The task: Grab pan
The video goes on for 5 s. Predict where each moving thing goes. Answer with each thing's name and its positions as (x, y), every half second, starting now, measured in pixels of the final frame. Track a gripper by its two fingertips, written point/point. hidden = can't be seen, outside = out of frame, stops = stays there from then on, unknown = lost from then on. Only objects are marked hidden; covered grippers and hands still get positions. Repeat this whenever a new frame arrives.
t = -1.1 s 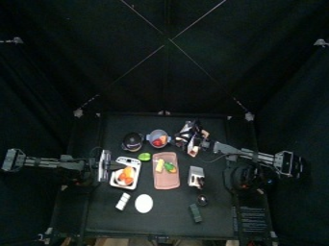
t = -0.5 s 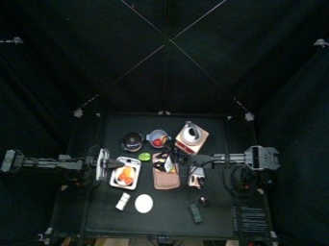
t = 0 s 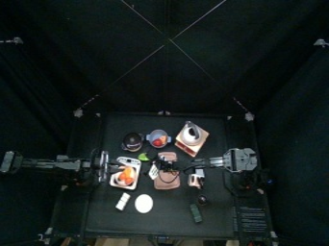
white pan with orange food: (125, 177) (125, 177) (125, 177) (125, 176) (125, 175) (125, 175) (125, 175) (125, 175) (127, 176) (130, 176) (132, 176)
robot's left gripper: (124, 163)/(123, 172) (124, 166)/(123, 174) (125, 162)/(126, 170) (125, 159)/(126, 167) stops
robot's right gripper: (141, 172)/(147, 164) (136, 171)/(142, 163) (141, 172)/(147, 163) (135, 172)/(141, 164) (134, 172)/(141, 164) (134, 172)/(140, 164) (132, 172)/(138, 164) (131, 172)/(137, 164) (132, 171)/(138, 164) (134, 169)/(137, 166) (138, 168)/(138, 167)

